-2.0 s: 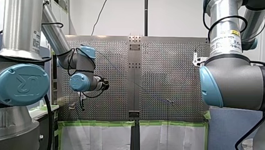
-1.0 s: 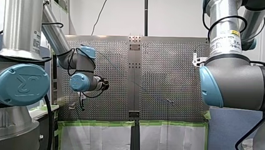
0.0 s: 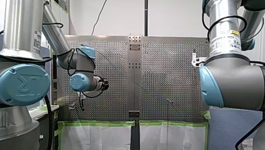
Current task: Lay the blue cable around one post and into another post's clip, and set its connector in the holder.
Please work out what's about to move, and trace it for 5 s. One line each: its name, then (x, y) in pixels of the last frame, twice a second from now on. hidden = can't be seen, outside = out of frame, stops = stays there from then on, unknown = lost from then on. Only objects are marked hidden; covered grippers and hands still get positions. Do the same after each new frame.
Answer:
robot's left gripper: (107, 84) (107, 85) (107, 85) (107, 85) (107, 85) (106, 84) (107, 84) (106, 85) (108, 83) (106, 78) (107, 87)
robot's right gripper: (198, 63) (198, 63) (199, 63) (200, 63) (203, 63) (208, 66) (207, 59) (198, 62) (188, 65) (175, 69) (161, 76)

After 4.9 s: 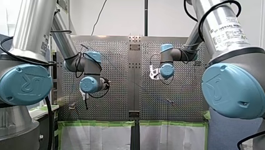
robot's left gripper: (107, 85) (106, 88) (103, 88) (100, 89) stops
robot's right gripper: (165, 75) (149, 78) (138, 82) (141, 88) (142, 88) (137, 88) stops

